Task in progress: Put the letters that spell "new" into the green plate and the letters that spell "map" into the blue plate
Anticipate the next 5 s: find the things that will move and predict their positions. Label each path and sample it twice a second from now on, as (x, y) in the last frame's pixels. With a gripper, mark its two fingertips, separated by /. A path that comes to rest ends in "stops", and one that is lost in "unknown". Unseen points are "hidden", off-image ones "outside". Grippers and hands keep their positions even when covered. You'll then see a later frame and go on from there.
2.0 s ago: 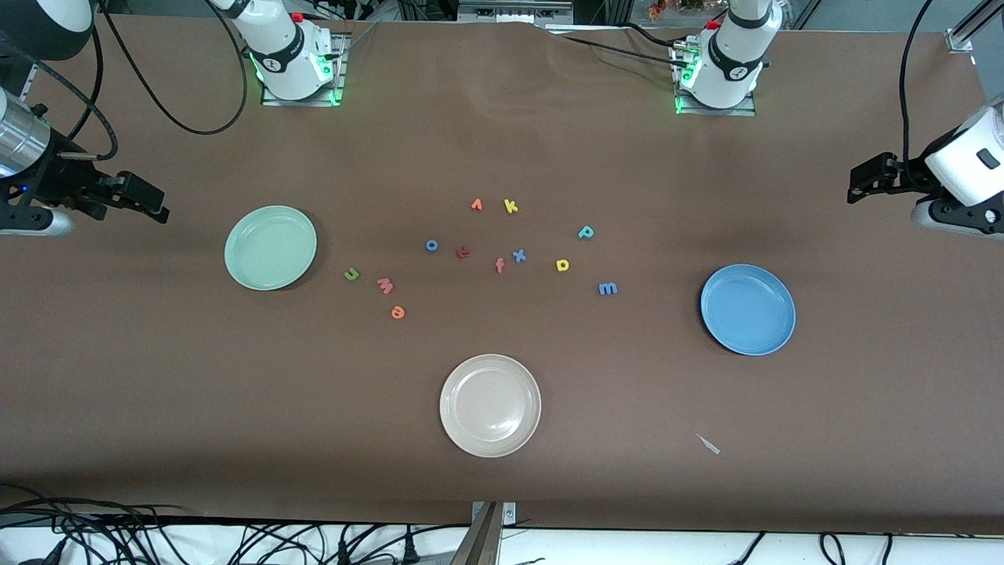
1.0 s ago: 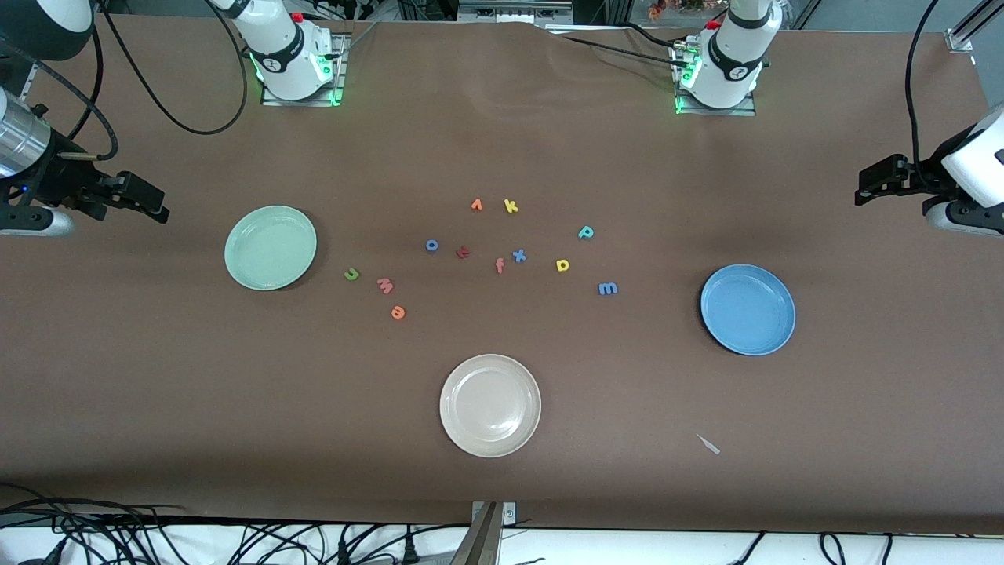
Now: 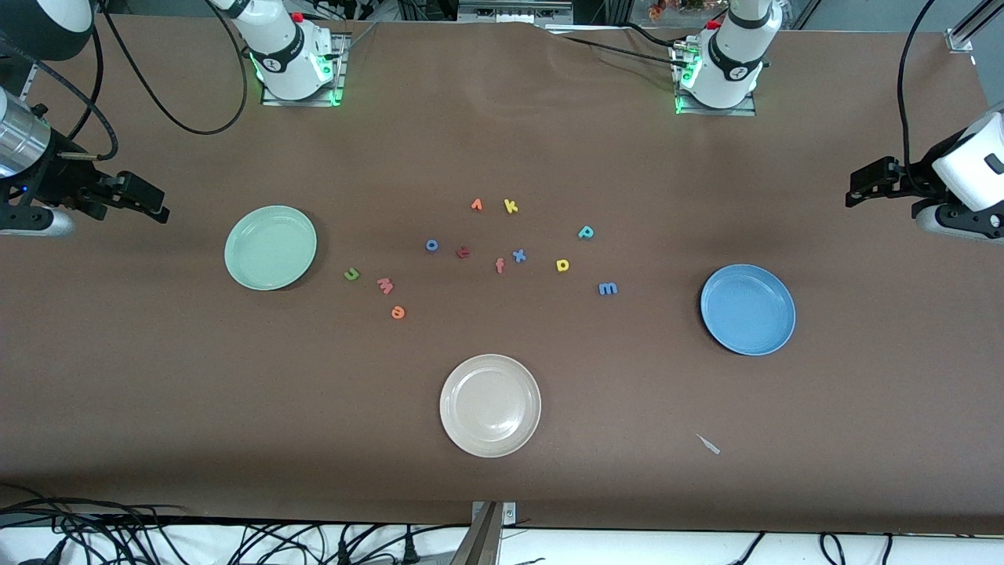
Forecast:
robot's left gripper: (848, 201)/(909, 211) (849, 202)/(909, 212) (848, 202)/(909, 213) (847, 202)/(907, 213) (847, 202)/(907, 213) (846, 202)/(906, 213) (845, 202)/(906, 213) (845, 202)/(906, 213) (845, 202)/(906, 213) (845, 203)/(905, 214) (824, 226)/(880, 235)
robot's right gripper: (106, 215)/(163, 218) (107, 215)/(164, 218) (107, 215)/(164, 218) (107, 215)/(164, 218) (107, 215)/(164, 218) (107, 215)/(164, 218) (107, 215)/(164, 218) (107, 215)/(164, 218) (109, 215)/(166, 216) (133, 215)/(191, 212) (244, 252)/(293, 242)

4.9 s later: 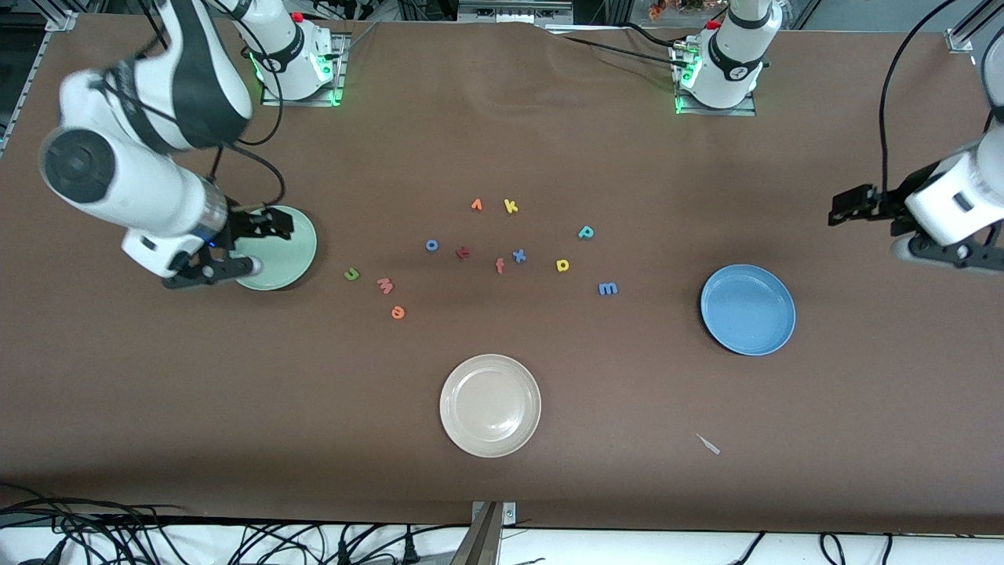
green letter n: (351, 275) (351, 275) (351, 275) hidden hidden hidden hidden hidden hidden hidden (270, 264)
robot's left gripper: (830, 220)/(887, 229) (773, 241)/(824, 254) (671, 246)/(720, 256) (564, 259)/(609, 260) (539, 271)/(580, 267) (535, 269)/(573, 263) (544, 270)/(574, 264) (551, 267)/(570, 263) (552, 266)/(567, 264) (556, 267)/(568, 265) (624, 277)/(637, 277)
robot's right gripper: (235, 245)/(286, 236) (286, 266)/(331, 254) (311, 271)/(348, 251) (329, 276)/(360, 255) (335, 281)/(361, 261) (342, 278)/(355, 268) (345, 277)/(353, 271) (309, 276)/(318, 269) (254, 265)/(265, 260) (262, 267)/(294, 252) (334, 284)/(371, 262)

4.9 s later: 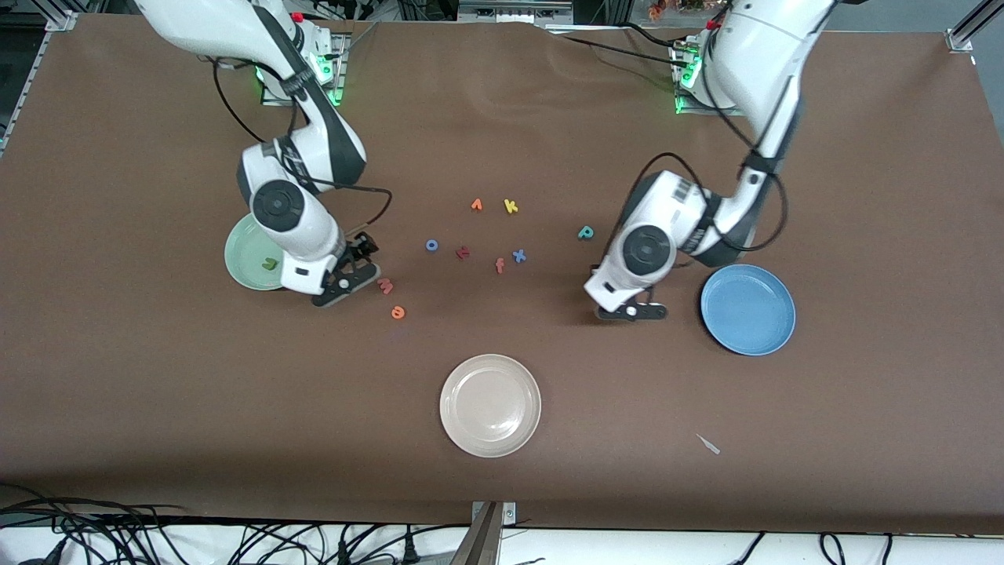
pink letter w: (384, 286) (384, 286) (384, 286) (384, 286) hidden (282, 246) hidden (282, 246) stops
robot's left gripper: (612, 276)/(625, 276) (692, 288)/(704, 292) (725, 298)/(741, 305) (685, 291)/(726, 305) (624, 262)/(662, 278) (580, 237)/(617, 253) (575, 227)/(610, 243) (568, 222)/(601, 237) (572, 223)/(595, 234) stops
robot's right gripper: (326, 281)/(363, 260) (353, 297)/(388, 278) (369, 293)/(396, 278) (384, 287)/(393, 281) (332, 282)/(342, 276) (272, 258)/(283, 254) (262, 251)/(295, 240) (337, 295)/(379, 289) (370, 303)/(405, 311) (386, 306)/(407, 312) (386, 303)/(397, 305)

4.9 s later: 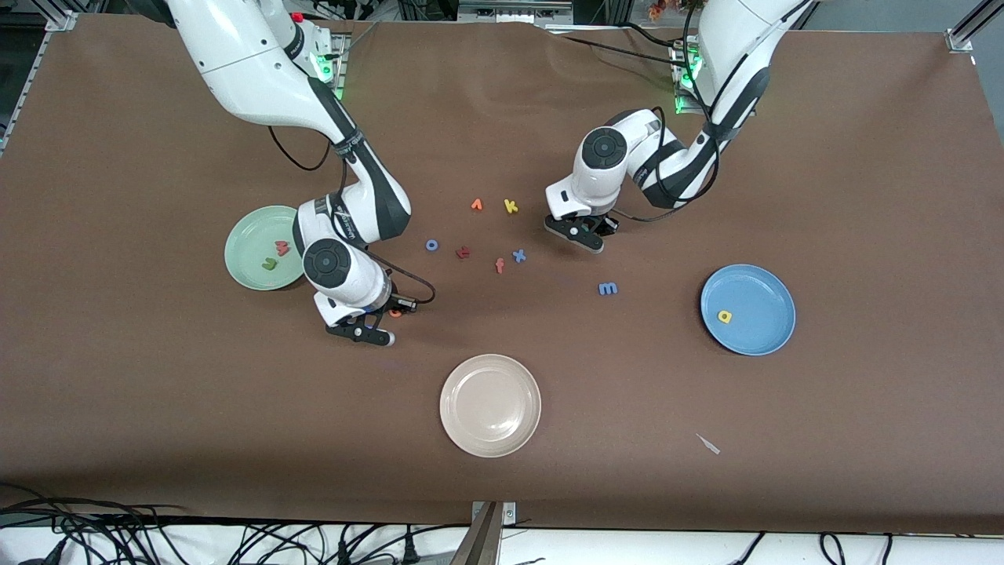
orange letter e: (395, 311) hidden hidden hidden (270, 248) stops
robot's left gripper: (578, 227)/(589, 232) (589, 238)/(601, 243) (639, 262)/(651, 267) (723, 286)/(735, 294) (720, 290)/(753, 309) (661, 285)/(703, 292) (628, 285)/(669, 282) (613, 293)/(647, 271) (615, 312)/(630, 276) (606, 309)/(607, 270) (611, 305)/(607, 267)
robot's right gripper: (390, 305)/(401, 308) (305, 279)/(318, 278) (266, 241)/(283, 239) (242, 252)/(286, 246) (180, 270)/(231, 263) (58, 192)/(120, 190) (63, 200)/(122, 200) (86, 199)/(144, 197) stops

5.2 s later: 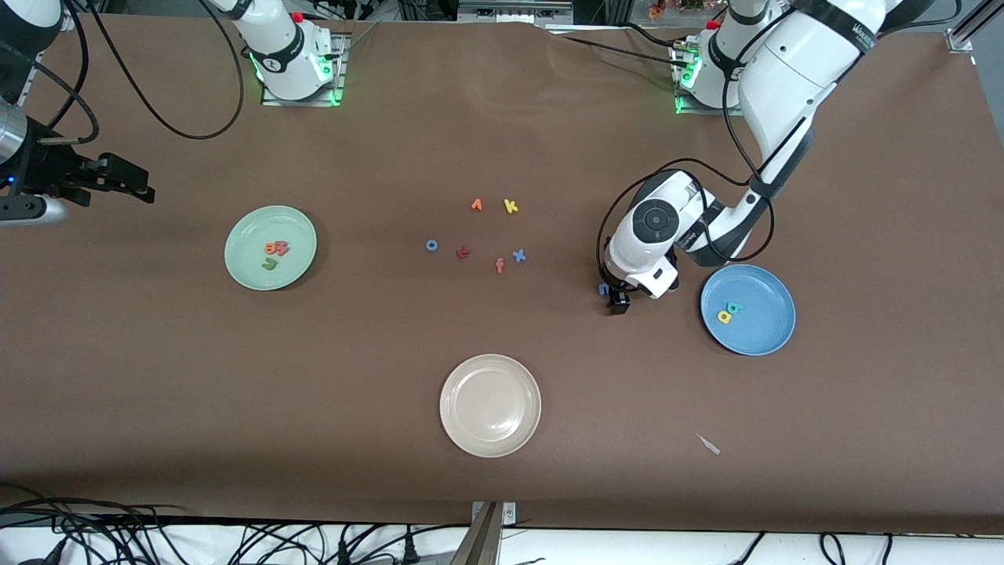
robot's left gripper: (609, 304)/(605, 267) (606, 298)/(603, 280) (606, 296)/(604, 283) (612, 305)/(610, 291) (622, 306)/(624, 292) (650, 303)/(656, 289) (700, 303)/(711, 292) (733, 306)/(747, 298) (736, 310)/(760, 300) (730, 318)/(771, 301) (745, 313)/(789, 297)

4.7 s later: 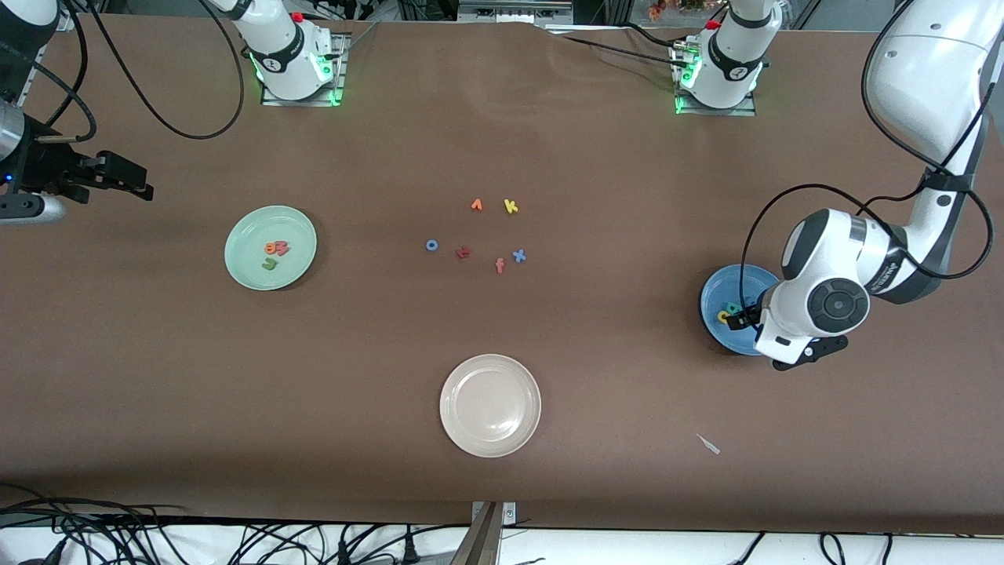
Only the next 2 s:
robot's left gripper: (738, 316)/(780, 299) (759, 312)/(806, 297) (807, 277)/(861, 269) (844, 212)/(902, 207) (837, 210)/(894, 206)

